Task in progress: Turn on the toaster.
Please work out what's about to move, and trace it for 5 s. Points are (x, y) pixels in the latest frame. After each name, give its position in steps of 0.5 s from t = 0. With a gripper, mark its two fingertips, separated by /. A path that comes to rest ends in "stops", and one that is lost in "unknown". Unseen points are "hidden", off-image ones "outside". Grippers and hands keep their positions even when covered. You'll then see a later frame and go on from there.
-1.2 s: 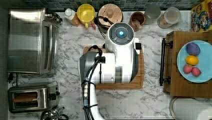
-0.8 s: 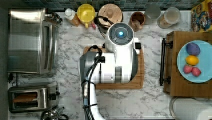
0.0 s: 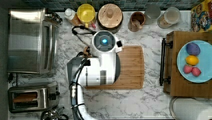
gripper: (100, 56)/(97, 55) (80, 65)/(77, 64) (64, 81)/(61, 81) (55, 91)/(52, 91) (52, 96)/(49, 97) (55, 98)/(53, 99) (57, 96)/(55, 97) (58, 95)/(56, 96) (61, 94)/(58, 94) stops

